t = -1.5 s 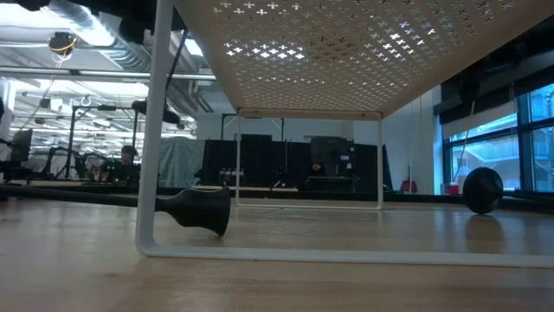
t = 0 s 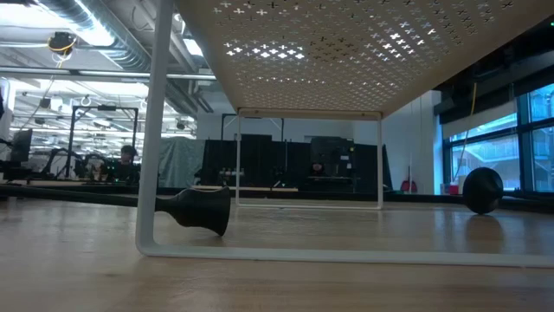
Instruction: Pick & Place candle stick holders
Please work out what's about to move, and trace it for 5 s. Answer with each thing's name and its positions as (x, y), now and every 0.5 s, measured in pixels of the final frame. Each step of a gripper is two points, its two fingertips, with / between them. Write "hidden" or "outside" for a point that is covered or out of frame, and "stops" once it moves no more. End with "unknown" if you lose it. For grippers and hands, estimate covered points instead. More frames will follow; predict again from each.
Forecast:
robot's left gripper: outside outside outside outside outside outside (308, 1)/outside (309, 3)/(309, 2) (314, 4)/(314, 4) (314, 13)/(314, 8) (313, 11)/outside

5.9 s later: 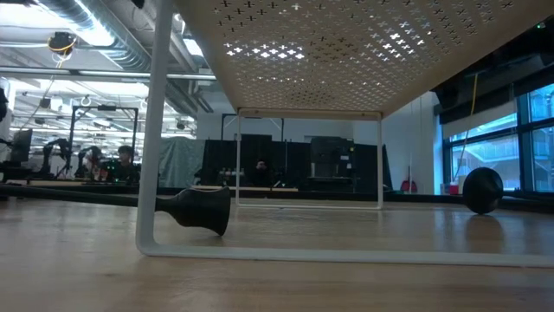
robot's left gripper: (274, 19)/outside outside outside outside outside outside outside outside outside outside outside
robot's right gripper: (375, 88)/(375, 88) (375, 86)/(375, 86) (377, 69)/(377, 69) outside outside outside outside outside outside outside outside

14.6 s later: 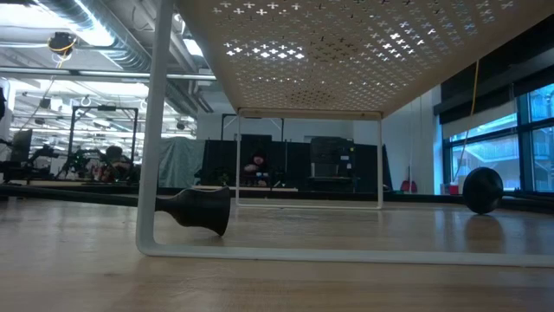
white perforated metal shelf: (336, 95) (336, 95) (336, 95) (322, 98) (316, 99) stops
robot's right gripper: outside outside outside outside outside outside outside outside/(391, 31) (406, 5)/(389, 40) stops

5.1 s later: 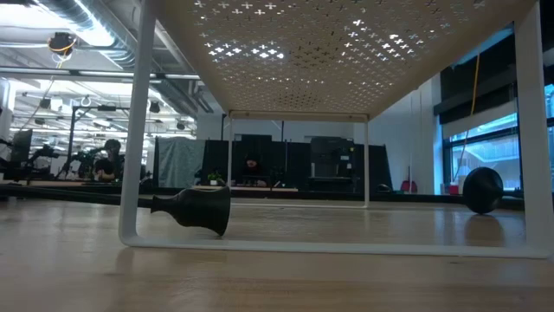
robot's right gripper: (397, 8)/(379, 41) (402, 5)/(381, 40) (401, 2)/(378, 39) outside/(377, 42) (411, 1)/(381, 44) outside/(370, 32) outside outside outside outside outside

